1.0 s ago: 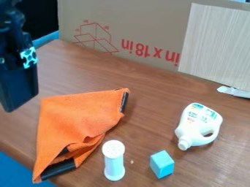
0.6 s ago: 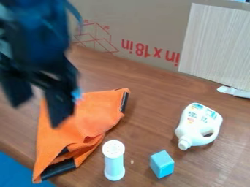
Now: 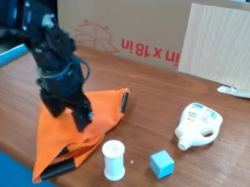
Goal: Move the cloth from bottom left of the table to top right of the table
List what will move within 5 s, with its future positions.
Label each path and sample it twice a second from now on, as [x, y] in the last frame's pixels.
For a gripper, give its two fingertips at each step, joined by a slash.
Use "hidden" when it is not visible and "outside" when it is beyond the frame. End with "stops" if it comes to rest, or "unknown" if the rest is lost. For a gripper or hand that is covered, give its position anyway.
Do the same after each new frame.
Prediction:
orange cloth: [75, 127] [76, 127] [81, 121] [92, 107] [106, 87] [105, 92] [96, 113] [98, 109] [101, 104] [101, 96] [99, 85]
black robot gripper: [55, 116]/[80, 131] [48, 112]/[71, 122] [55, 110]/[78, 119] [66, 100]/[89, 107] [79, 85]/[103, 89] [78, 90]/[102, 95] [70, 106]/[93, 114] [72, 102]/[95, 110] [75, 99]/[98, 105] [72, 90]/[97, 94] [66, 77]/[93, 79]

